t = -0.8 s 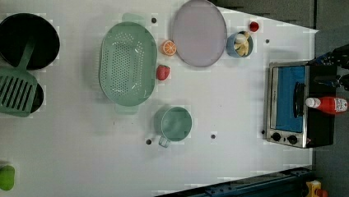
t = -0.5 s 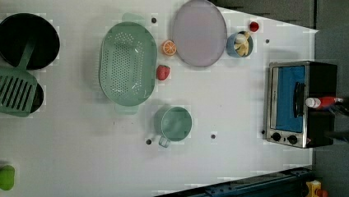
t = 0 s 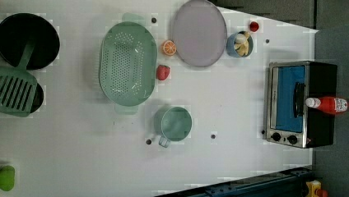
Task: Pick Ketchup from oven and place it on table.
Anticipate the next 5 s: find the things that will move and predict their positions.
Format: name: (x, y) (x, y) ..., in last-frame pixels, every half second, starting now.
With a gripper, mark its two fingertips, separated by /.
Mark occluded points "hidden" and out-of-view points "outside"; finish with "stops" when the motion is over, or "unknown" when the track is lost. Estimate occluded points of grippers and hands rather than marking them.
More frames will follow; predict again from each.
red ketchup bottle: (329, 104) (329, 104) (329, 104) (329, 104) (328, 104) (329, 103) (321, 105) (288, 106) (254, 106) (233, 104) (225, 100)
black robot gripper: outside (336, 89)/(339, 116) outside outside (337, 96)/(337, 119) (337, 92)/(338, 111) (325, 94)/(329, 111) (287, 94)/(296, 109) (250, 95)/(262, 108) (228, 92)/(241, 105) (224, 85)/(236, 100)

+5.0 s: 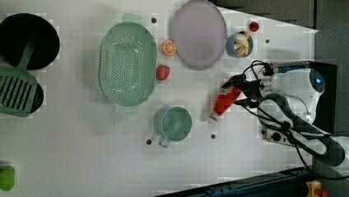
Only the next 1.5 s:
black robot gripper: (221, 87)/(233, 102) (258, 59)/(268, 81) (297, 74)/(309, 98) (324, 84)/(338, 110)

